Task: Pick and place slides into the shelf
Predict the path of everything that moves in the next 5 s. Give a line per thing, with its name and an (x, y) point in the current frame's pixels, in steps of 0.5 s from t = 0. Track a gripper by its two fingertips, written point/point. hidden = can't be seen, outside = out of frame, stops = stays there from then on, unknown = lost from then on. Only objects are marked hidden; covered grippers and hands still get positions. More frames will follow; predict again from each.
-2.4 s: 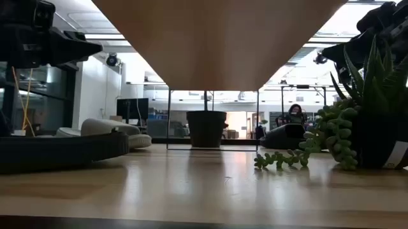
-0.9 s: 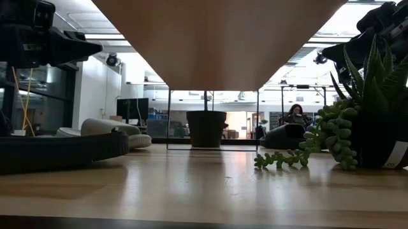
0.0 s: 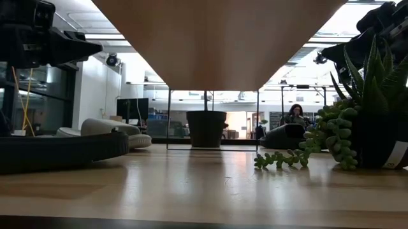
right gripper: (322, 52)/(323, 53) (322, 52)/(323, 53) (322, 52)/(323, 53) (317, 52)/(318, 54) (316, 46)/(316, 48) (320, 32)/(321, 34) (325, 5)/(326, 6) outside outside outside outside

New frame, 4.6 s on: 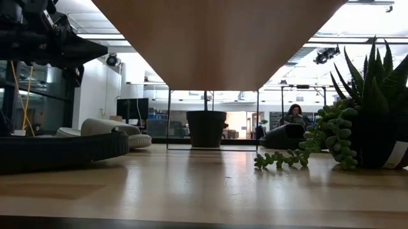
right gripper: outside outside outside (316, 14)/(320, 18) (306, 70)/(309, 73) (300, 91)/(304, 96) (294, 100)/(302, 107) (289, 108)/(300, 118) (284, 116)/(295, 124) (278, 124)/(291, 130) (277, 125)/(285, 128)

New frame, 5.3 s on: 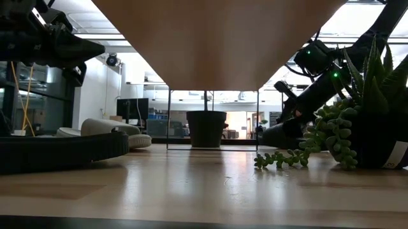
black slide sandal: (291, 136) (298, 111) (305, 86) (314, 63) (326, 48) (339, 33) hidden hidden hidden hidden hidden
right gripper: (277, 124)/(281, 126) (287, 97)/(290, 99) (296, 70)/(299, 72) (306, 46)/(309, 48) (318, 32)/(320, 35) (329, 18)/(331, 21) outside outside outside outside outside

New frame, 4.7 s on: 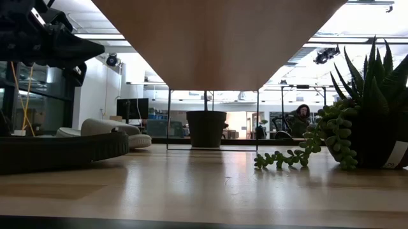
left gripper: (103, 48)/(104, 50) (101, 47)/(102, 50) (101, 47)/(102, 50) (99, 46)/(101, 49) (98, 44)/(100, 47) (98, 43)/(99, 46) (98, 43)/(99, 46) (98, 43)/(99, 46) (98, 43)/(99, 46) (96, 42)/(98, 45) (91, 32)/(93, 34)

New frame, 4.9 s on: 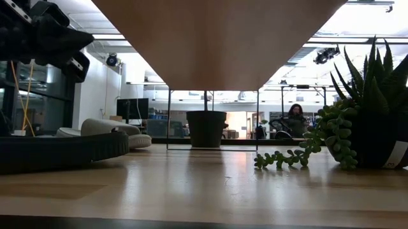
left gripper: (92, 37)/(94, 39) (86, 13)/(89, 14) (83, 0)/(87, 0) outside outside outside outside outside outside outside outside

